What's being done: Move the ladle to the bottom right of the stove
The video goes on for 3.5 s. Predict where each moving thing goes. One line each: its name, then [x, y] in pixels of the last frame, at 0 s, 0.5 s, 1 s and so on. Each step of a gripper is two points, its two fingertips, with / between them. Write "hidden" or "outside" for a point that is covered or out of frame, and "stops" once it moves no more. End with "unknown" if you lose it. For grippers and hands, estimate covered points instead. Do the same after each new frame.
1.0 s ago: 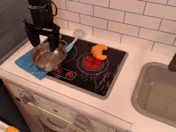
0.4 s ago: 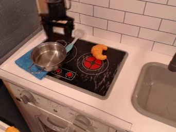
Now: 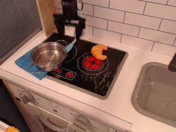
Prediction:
ladle with light blue handle: [75, 40] [75, 40] [74, 41] [77, 41] [85, 39] [86, 50] [87, 68] [89, 81]
black robot gripper: [61, 34]/[78, 39] [64, 39]/[78, 42] [67, 42]/[76, 44] [72, 44]/[78, 45] [81, 42]/[86, 43] [83, 53]/[87, 54] [83, 70]/[88, 72] [84, 83]/[90, 85]

